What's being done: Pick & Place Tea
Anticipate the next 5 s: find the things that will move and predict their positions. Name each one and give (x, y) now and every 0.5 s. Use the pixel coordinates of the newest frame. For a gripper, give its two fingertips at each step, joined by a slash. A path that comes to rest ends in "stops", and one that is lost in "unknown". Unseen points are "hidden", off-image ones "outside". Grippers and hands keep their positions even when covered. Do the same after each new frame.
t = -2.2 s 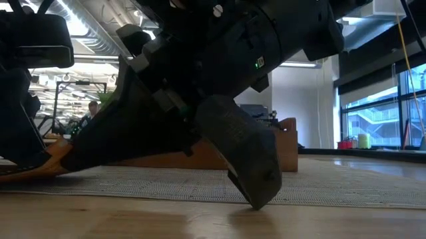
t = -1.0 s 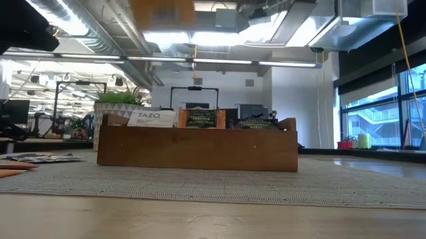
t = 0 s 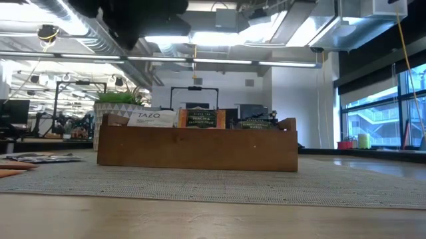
robot's left gripper: (189, 28)/(185, 8) (186, 29)/(184, 3) (198, 11)/outside outside outside outside outside stops

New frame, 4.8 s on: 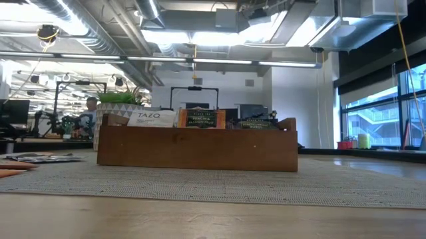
orange peach tea packet: hidden hidden hidden hidden hidden hidden (205, 85) (208, 104) (205, 119) (201, 128) (201, 128)
robot's left gripper: outside outside outside outside outside (111, 43)/(95, 12) (67, 64)/(42, 28) (13, 46)/outside (19, 47)/outside stops
robot's right gripper: outside outside outside outside outside outside (213, 61)/(213, 61) (218, 91)/(218, 91) (217, 101)/(217, 101) (215, 99)/(214, 99) (219, 90)/(217, 87)

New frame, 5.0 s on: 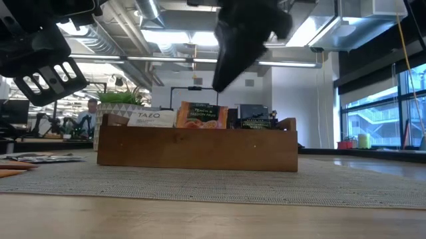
robot's left gripper: (19, 47)/outside (38, 53)/(2, 7) (40, 53)/(5, 9) (40, 53)/(5, 10) (40, 53)/(4, 9) (40, 53)/(4, 9) (40, 53)/(5, 10) (34, 53)/(2, 6) outside outside outside
robot's right gripper: (219, 90)/(217, 87) (206, 93)/(207, 85) (198, 111)/(200, 103) (200, 101)/(202, 93) (200, 101)/(202, 93) (199, 108)/(201, 100) (199, 93)/(202, 84) (184, 81)/(183, 75) (98, 10)/(103, 18) (19, 87)/(35, 86) outside

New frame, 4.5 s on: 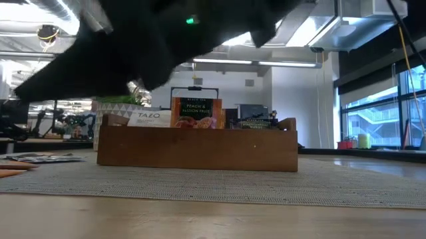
robot's right gripper: (19, 87)/(35, 86) outside outside outside outside outside outside outside outside outside/(1, 180) (88, 77)/(91, 80)

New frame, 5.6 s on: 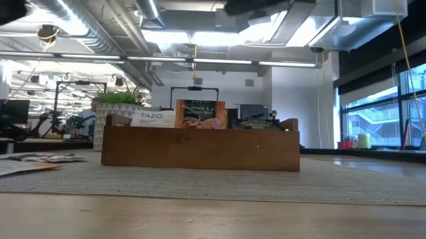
white and orange Tazo packet: hidden (147, 56) (144, 73) (144, 97) (147, 118) (149, 124) (152, 126) (152, 127) (152, 127) (151, 126) (146, 123)
robot's left gripper: outside (118, 34)/(118, 34) (140, 58)/(140, 58) (137, 90)/(137, 90) (143, 103)/(142, 103) (157, 91)/(152, 89) (132, 92)/(130, 89) (150, 78)/(151, 70) (135, 99)/(135, 92) (134, 109)/(134, 104) (133, 114)/(133, 108)
robot's right gripper: (232, 4)/(227, 13) (262, 25)/(259, 27) (262, 84)/(261, 81) (269, 94)/(268, 91) (270, 95)/(269, 92) (270, 95)/(270, 93) (277, 100)/(276, 98) (286, 107)/(286, 104) (282, 104)/(282, 102) stops

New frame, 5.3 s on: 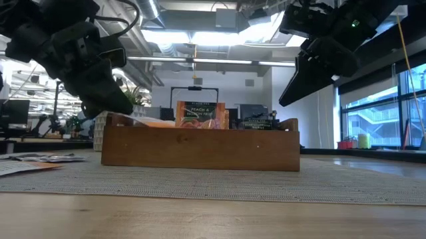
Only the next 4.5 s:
white and orange Tazo packet: (143, 121) (143, 121) (143, 121) (143, 122) (146, 123) (150, 124) (156, 128) (159, 128) stops
robot's left gripper: (132, 112)/(132, 109) (133, 111)/(133, 109) (130, 110)/(131, 109) (130, 102)/(130, 100) (131, 91)/(131, 89) (131, 91)/(131, 89) (132, 91)/(132, 89) (139, 94)/(139, 92) (150, 89)/(150, 88) (176, 62)/(176, 60)
robot's right gripper: (282, 104)/(282, 102) (265, 89)/(266, 88) (193, 44)/(188, 45) (153, 111)/(150, 101) (148, 116)/(147, 105) (149, 110)/(147, 99) (153, 125)/(151, 114) (148, 101)/(149, 92) (244, 74)/(243, 70) (278, 74)/(278, 73)

